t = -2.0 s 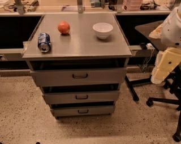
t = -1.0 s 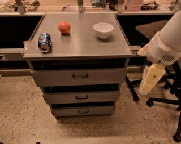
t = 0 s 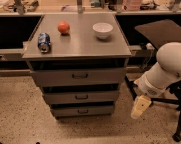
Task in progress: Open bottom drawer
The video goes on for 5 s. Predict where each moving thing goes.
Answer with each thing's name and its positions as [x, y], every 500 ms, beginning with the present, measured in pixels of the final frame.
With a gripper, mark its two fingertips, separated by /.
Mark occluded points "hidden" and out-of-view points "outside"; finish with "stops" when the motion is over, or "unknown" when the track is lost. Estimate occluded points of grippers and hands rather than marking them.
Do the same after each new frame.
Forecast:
robot gripper with yellow fingers: [134, 82]/[134, 117] [130, 92]/[132, 124] [126, 97]/[129, 127] [122, 100]/[125, 129] [118, 102]/[122, 130] [114, 108]/[120, 133] [109, 108]/[116, 134] [103, 108]/[110, 131] [102, 108]/[108, 131] [101, 108]/[107, 130] [99, 107]/[106, 128]

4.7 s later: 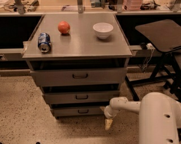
gray drawer with black handle: [83, 110] [83, 110] [83, 110] [83, 110] [83, 111] [83, 112] [83, 113] [83, 114] [83, 115] [83, 116] [83, 118]
robot gripper with yellow fingers: [100, 107]/[107, 129] [99, 106]/[105, 127] [98, 105]/[103, 123] [98, 105]/[102, 122] [98, 107]/[101, 123] [98, 109]/[101, 124] [98, 109]/[102, 127] [98, 108]/[103, 130] [98, 112]/[102, 129] [98, 117]/[101, 130] [96, 118]/[102, 135]

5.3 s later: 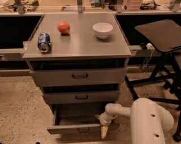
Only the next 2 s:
gray drawer with black handle: [83, 119] [83, 119] [83, 120] [83, 122] [83, 124]
robot gripper with yellow fingers: [95, 116]/[103, 138] [96, 120]/[101, 139] [96, 124]/[100, 138] [96, 128]/[102, 142] [95, 127]/[105, 143]

